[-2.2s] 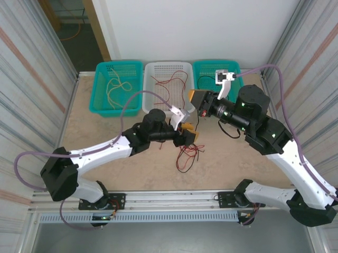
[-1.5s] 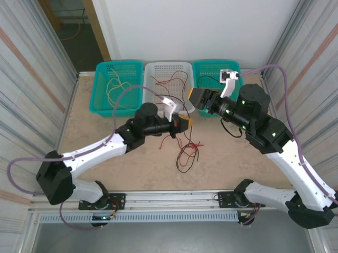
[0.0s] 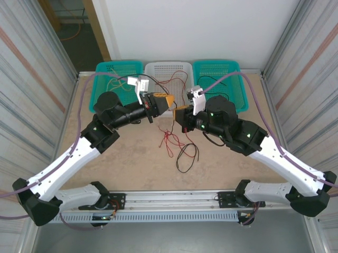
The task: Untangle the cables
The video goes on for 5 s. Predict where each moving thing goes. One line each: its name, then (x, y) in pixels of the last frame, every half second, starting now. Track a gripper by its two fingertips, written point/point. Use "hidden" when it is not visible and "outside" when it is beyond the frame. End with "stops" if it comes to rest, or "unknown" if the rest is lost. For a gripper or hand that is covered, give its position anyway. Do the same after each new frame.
black cable: (158, 98) (165, 94) (171, 89) (180, 82) (201, 63) (223, 47) (231, 60) (221, 87) (216, 95) (213, 92) (213, 92)
red cable: (170, 140) (174, 138) (178, 136) (181, 134) (180, 133) (177, 132) (168, 128) (165, 122) (162, 119) (158, 116) (157, 116)
robot's left gripper: (173, 98)/(174, 99) (161, 129)/(173, 136) (163, 135)/(175, 142) (170, 136)/(178, 142) (182, 140)/(182, 141) (175, 146)/(175, 146) (167, 143)/(167, 143) (167, 138)/(167, 139) (165, 130)/(166, 130) stops
robot's right gripper: (174, 110)/(175, 110) (183, 104)/(183, 103) (185, 100)/(185, 99) (186, 96)/(187, 96) (189, 93)/(189, 93) (234, 59)/(234, 59) (230, 66)/(230, 66) (218, 76)/(227, 81) (187, 99)/(195, 99) (170, 117)/(177, 113) (165, 117)/(172, 112)

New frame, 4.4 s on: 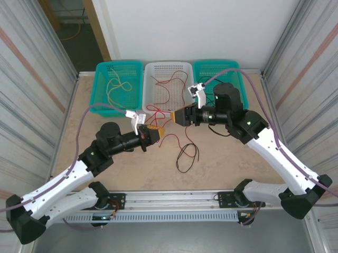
red cable: (158, 116) (157, 116) (161, 116) (159, 115) (153, 114) (150, 104) (164, 45) (165, 58) (172, 90) stops
robot's left gripper: (164, 130)/(164, 131) (164, 131)/(164, 131) (164, 132)/(164, 132) (155, 137)/(156, 137) (131, 130)/(131, 130) (142, 98)/(142, 98) (152, 51)/(152, 51) (159, 57)/(160, 57) (167, 78)/(177, 77) (151, 74)/(162, 74) (137, 118)/(146, 118)
robot's right gripper: (172, 115)/(178, 111) (166, 117)/(172, 112) (168, 114)/(168, 114) (218, 90)/(218, 91) (231, 97)/(232, 97) (207, 88)/(217, 91) (216, 96)/(227, 98) (219, 109)/(230, 111) (220, 111)/(231, 114) (218, 114)/(229, 116) (199, 142)/(209, 143)

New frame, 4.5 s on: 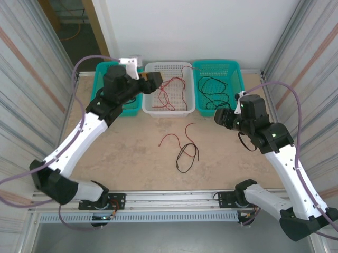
black cable: (187, 157) (187, 157) (187, 157) (186, 152) (183, 142) (181, 132) (175, 125) (170, 121) (162, 119) (160, 121) (162, 125)
robot's left gripper: (150, 74)/(161, 74) (136, 118)/(146, 119) (135, 130)/(141, 130) (135, 130)/(141, 130) (136, 129)/(143, 129) (153, 128)/(159, 129) (168, 136)/(171, 137) (162, 129)/(162, 130) (150, 126)/(150, 127) (152, 128)/(152, 128) (153, 129)/(153, 129)
robot's right gripper: (218, 114)/(229, 116) (199, 143)/(208, 143) (194, 153)/(199, 153) (194, 152)/(195, 152) (190, 137)/(190, 137) (189, 124)/(189, 124) (185, 119)/(185, 119) (187, 119)/(199, 119) (193, 128)/(204, 129) (171, 121)/(181, 115) (173, 109)/(174, 109)

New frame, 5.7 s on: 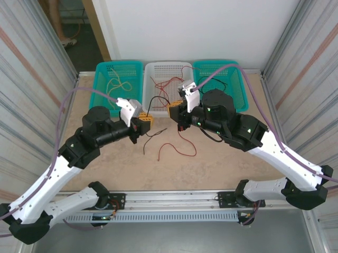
black cable: (155, 121) (156, 117) (153, 108) (154, 107) (158, 110) (175, 106) (200, 96) (219, 87) (229, 77) (218, 89) (214, 92)
robot's left gripper: (152, 118)/(154, 120) (152, 111)/(152, 111) (149, 102)/(150, 102) (150, 100)/(150, 100) (145, 106)/(147, 107) (139, 111)/(142, 112) (137, 119)/(144, 121) (135, 127)/(144, 129) (137, 133)/(144, 133) (138, 136)/(145, 136) (141, 142)/(150, 142)
robot's right gripper: (168, 107)/(169, 106) (164, 114)/(174, 106) (149, 127)/(159, 117) (150, 117)/(150, 117) (152, 114)/(152, 114) (171, 105)/(172, 105) (197, 88)/(198, 88) (226, 72)/(227, 72) (234, 58)/(234, 58) (221, 57)/(231, 60) (213, 77)/(223, 80)

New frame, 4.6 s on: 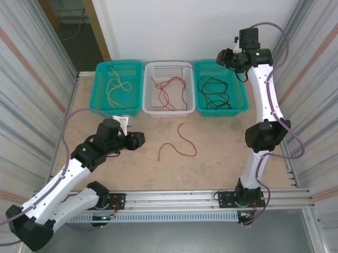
red cable: (179, 144) (179, 144) (179, 144) (179, 143) (179, 139) (175, 131) (163, 132) (160, 128) stops
robot's left gripper: (138, 136)/(145, 137) (143, 143)/(152, 143) (157, 149)/(163, 150) (158, 150)/(163, 151) (164, 146)/(165, 146) (158, 128)/(159, 128) (149, 127)/(149, 128) (147, 123)/(147, 123) (144, 122)/(144, 122) stops
robot's right gripper: (220, 60)/(230, 64) (211, 85)/(221, 88) (204, 112)/(214, 114) (205, 111)/(215, 114) (205, 114)/(216, 117) (190, 114)/(201, 118) (177, 119)/(186, 124) (168, 129)/(175, 132) (169, 127)/(173, 129) (162, 131)/(168, 134) (165, 131)/(166, 132)

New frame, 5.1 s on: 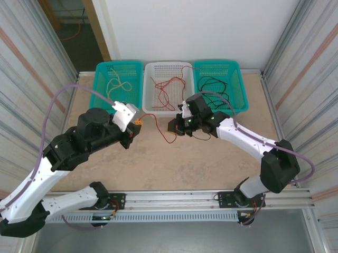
red cable: (158, 128) (171, 122) (178, 112) (175, 105) (172, 109) (169, 108) (159, 106) (155, 105) (161, 83) (163, 77) (164, 76)
robot's left gripper: (142, 123)/(143, 123) (150, 153)/(150, 153) (172, 159)/(172, 159) (153, 115)/(166, 126) (171, 107)/(179, 115) (178, 106)/(178, 107) (167, 102)/(167, 102) (158, 97)/(158, 97) (157, 81)/(157, 81) (159, 47)/(159, 47) (160, 56)/(166, 56)
robot's right gripper: (167, 130)/(167, 130) (186, 87)/(186, 87) (187, 70)/(188, 71) (180, 70)/(180, 70) (173, 74)/(174, 74) (171, 74)/(172, 74) (177, 79)/(177, 79) (183, 92)/(188, 94) (208, 113)/(215, 116) (215, 120)/(223, 122) (223, 123)/(231, 126)

